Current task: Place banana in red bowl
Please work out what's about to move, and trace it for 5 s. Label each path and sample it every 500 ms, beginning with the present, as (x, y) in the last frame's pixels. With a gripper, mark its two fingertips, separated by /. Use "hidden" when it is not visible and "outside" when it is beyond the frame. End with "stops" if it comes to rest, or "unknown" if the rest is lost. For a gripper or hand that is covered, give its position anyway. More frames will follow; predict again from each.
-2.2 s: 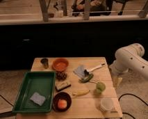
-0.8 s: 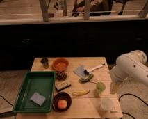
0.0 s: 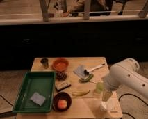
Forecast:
robot's right gripper: (105, 100)/(103, 81) (98, 101)/(97, 83) (92, 101)/(93, 83) (90, 102)/(91, 85) (88, 103)/(90, 86) (86, 103)/(89, 86) (85, 104)/(88, 88) (84, 104)/(88, 88) (83, 105)/(87, 89) (83, 105)/(87, 89) (83, 105)/(87, 90)

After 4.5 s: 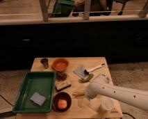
yellow banana: (81, 93) (81, 92) (81, 91) (81, 91) (81, 90) (81, 90) (81, 91) (81, 93) (80, 95) (81, 95) (83, 94)
robot's right gripper: (83, 105)/(87, 89) (83, 105)/(87, 90) (83, 106)/(87, 91) (83, 106)/(87, 92) (83, 107)/(87, 92) (83, 107)/(88, 92) (84, 107)/(88, 92) (84, 104)/(87, 95) (86, 101)/(87, 99) (88, 99)/(89, 98) (90, 98)/(90, 97)

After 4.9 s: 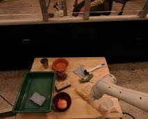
yellow banana: (83, 94) (84, 93) (86, 92) (86, 90) (86, 87) (85, 85) (83, 82) (81, 79) (80, 77) (78, 74) (77, 71)
robot's right gripper: (90, 98)/(90, 97) (92, 98)/(92, 97) (93, 97)/(93, 96) (93, 95)/(93, 94) (93, 93)/(94, 92) (93, 90)/(93, 89) (91, 86)/(91, 85) (88, 83)/(89, 82) (88, 81)/(88, 80) (87, 79)/(88, 77) (85, 75)/(85, 74)

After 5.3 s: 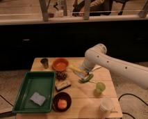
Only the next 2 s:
yellow banana: (76, 70) (74, 67) (71, 64) (68, 62) (66, 60)
robot's right gripper: (83, 73)/(84, 72) (81, 71)/(81, 70) (78, 68)/(78, 67) (75, 65)/(75, 64) (73, 63)/(74, 62)

